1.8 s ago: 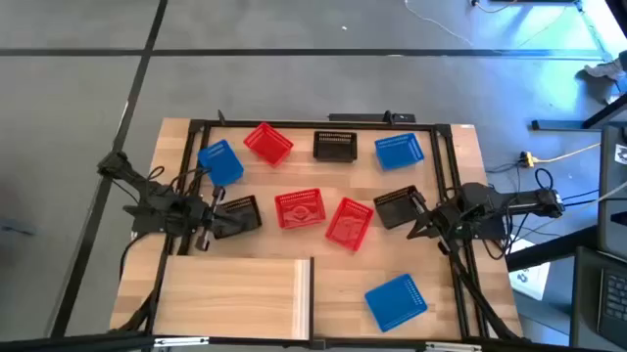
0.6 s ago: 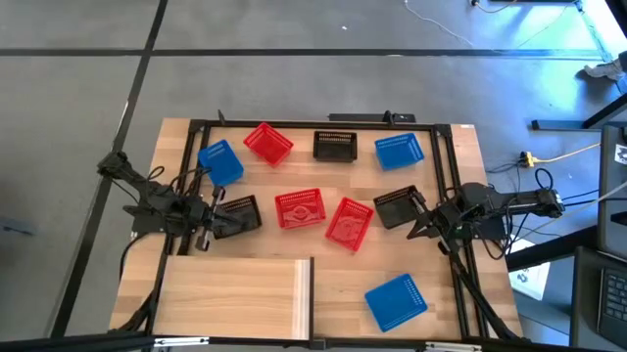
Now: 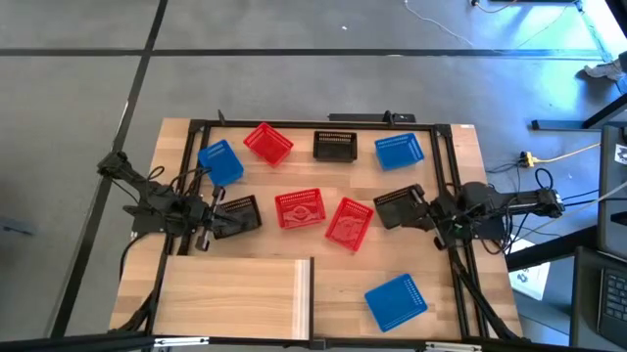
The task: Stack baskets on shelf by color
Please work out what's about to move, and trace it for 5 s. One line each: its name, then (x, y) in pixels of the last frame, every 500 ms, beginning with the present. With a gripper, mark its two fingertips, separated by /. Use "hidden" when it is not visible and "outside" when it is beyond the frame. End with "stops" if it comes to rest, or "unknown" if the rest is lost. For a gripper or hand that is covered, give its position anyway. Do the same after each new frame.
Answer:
blue plastic basket: (399, 152) (399, 152) (399, 152) (399, 152) (399, 152) (399, 152) (399, 152) (399, 151) (400, 149) (395, 140) (376, 108)
robot's left gripper: (241, 224)/(241, 224) (241, 224)/(241, 224) (241, 224)/(241, 224) (236, 205)/(236, 205) (233, 195)/(233, 195) (237, 188)/(237, 188) (239, 188)/(239, 188) (239, 188)/(239, 188) (239, 188)/(239, 188) (237, 176)/(237, 176) (231, 158)/(234, 163)
robot's right gripper: (401, 224)/(401, 224) (398, 194)/(398, 194) (385, 179)/(385, 179) (375, 185)/(375, 184) (375, 168)/(380, 166) (380, 156)/(386, 155) (379, 164)/(384, 162) (382, 163)/(387, 161) (383, 164)/(385, 163) (386, 153)/(386, 153) (371, 137)/(371, 137)

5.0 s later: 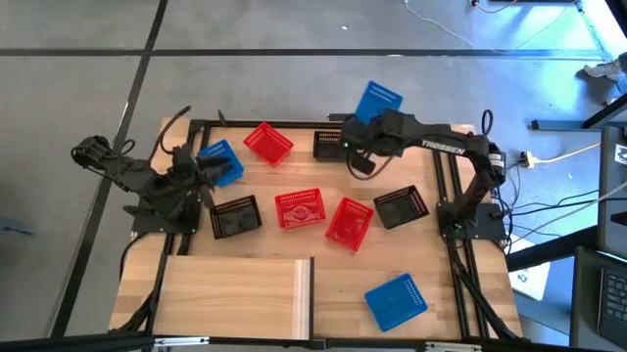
blue plastic basket: (376, 108) (345, 127) (332, 143) (328, 147) (330, 135) (332, 131) (332, 131) (333, 131) (332, 132) (327, 131) (324, 136)
robot's left gripper: (231, 158)/(234, 163) (244, 149)/(248, 156) (264, 158)/(266, 165) (271, 129)/(274, 137) (301, 131)/(304, 138) (305, 117)/(309, 123) (306, 110)/(310, 117) (310, 108)/(313, 115) (311, 110)/(311, 110) (310, 110)/(310, 110) (306, 114)/(306, 114)
robot's right gripper: (371, 137)/(371, 137) (354, 152)/(354, 152) (352, 166)/(351, 166) (353, 161)/(353, 161) (356, 147)/(356, 147) (356, 145)/(356, 145) (356, 145)/(356, 145) (356, 145)/(356, 145) (355, 145)/(355, 145) (347, 149)/(346, 146) (345, 157)/(343, 153)

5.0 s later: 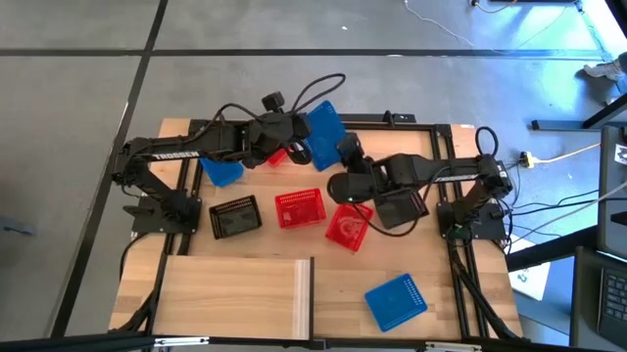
blue plastic basket: (324, 136) (297, 161) (267, 192) (224, 236) (199, 267) (191, 291) (189, 297) stops
robot's left gripper: (306, 114)/(306, 114) (294, 117)/(294, 117) (263, 169)/(263, 169) (222, 208)/(222, 208) (197, 242)/(197, 242) (189, 271)/(189, 271) (190, 269)/(190, 269) (189, 265)/(188, 269) (184, 265)/(182, 270) (204, 243)/(202, 247) (226, 203)/(226, 207)
robot's right gripper: (345, 157)/(343, 153) (343, 160)/(342, 156) (344, 163)/(345, 157) (340, 197)/(339, 190) (340, 198)/(339, 192) (339, 207)/(339, 200) (338, 207)/(337, 200) (338, 207)/(337, 200) (338, 207)/(337, 200) (355, 204)/(355, 198) (361, 210)/(363, 206)

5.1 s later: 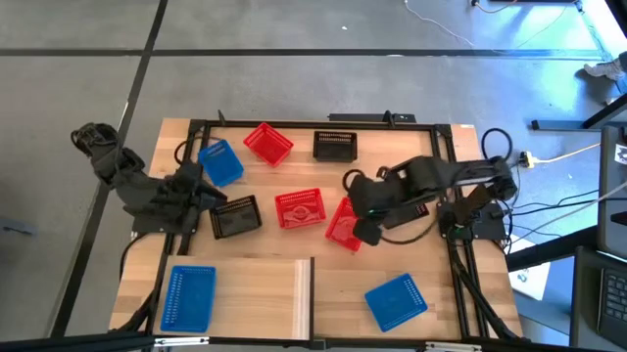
red plastic basket: (350, 224) (350, 224) (350, 224) (350, 224) (350, 224) (351, 220) (352, 216) (354, 211) (341, 190) (332, 160) (329, 140)
robot's left gripper: (230, 198)/(230, 202) (239, 185)/(239, 189) (240, 182)/(240, 187) (240, 184)/(240, 188) (240, 184)/(240, 189) (240, 184)/(240, 189) (240, 184)/(240, 189) (240, 183)/(240, 188) (241, 183)/(241, 188) (258, 185)/(259, 191) (287, 152)/(290, 157)
robot's right gripper: (360, 214)/(362, 209) (351, 238)/(353, 235) (346, 246)/(348, 243) (347, 248)/(349, 244) (345, 247)/(347, 244) (346, 249)/(348, 245) (344, 245)/(345, 244) (351, 231)/(351, 230) (341, 210)/(341, 210) (336, 187)/(336, 187) (337, 165)/(337, 165)

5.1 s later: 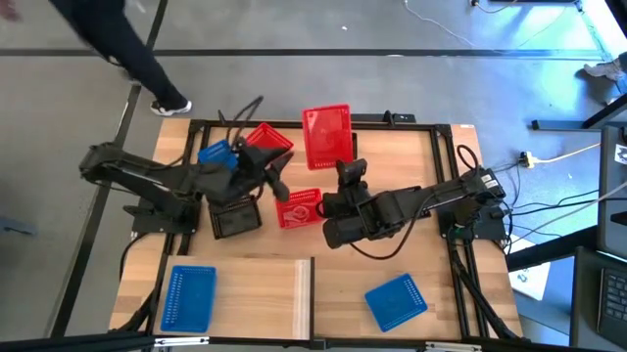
red plastic basket: (328, 137) (329, 125) (328, 125) (328, 124) (328, 124) (330, 124) (332, 124) (331, 132) (326, 132) (316, 134) (294, 155)
robot's left gripper: (289, 146)/(293, 150) (298, 133)/(302, 136) (302, 123)/(305, 125) (301, 117)/(305, 120) (302, 117)/(306, 119) (311, 124)/(314, 126) (313, 127)/(313, 127) (313, 128)/(313, 128) (305, 123)/(305, 123) (299, 126)/(299, 126) (272, 142)/(272, 142)
robot's right gripper: (338, 161)/(338, 161) (342, 149)/(342, 149) (342, 149)/(342, 149) (342, 149)/(342, 149) (342, 150)/(342, 150) (342, 150)/(342, 150) (341, 150)/(341, 150) (335, 160)/(334, 157) (336, 167)/(336, 163) (335, 178)/(335, 174) (335, 185)/(337, 178)

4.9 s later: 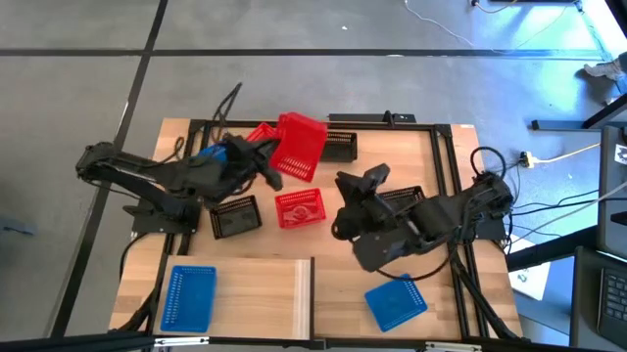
red plastic basket: (298, 147) (281, 189) (257, 237) (252, 233) (258, 159) (259, 177) (262, 201) (229, 258) (221, 258) (231, 274) (234, 285)
robot's left gripper: (278, 138)/(278, 138) (265, 176)/(265, 176) (248, 236)/(248, 236) (255, 227)/(255, 227) (241, 149)/(241, 149) (243, 171)/(243, 171) (248, 191)/(248, 191) (233, 235)/(233, 235) (228, 245)/(228, 245) (243, 267)/(243, 267) (247, 282)/(247, 282)
robot's right gripper: (336, 180)/(338, 174) (333, 195)/(334, 187) (333, 195)/(334, 187) (333, 194)/(334, 186) (332, 194)/(335, 186) (332, 194)/(335, 186) (330, 200)/(331, 191) (329, 201)/(331, 192) (329, 197)/(331, 189) (328, 186)/(331, 178) (331, 187)/(333, 179)

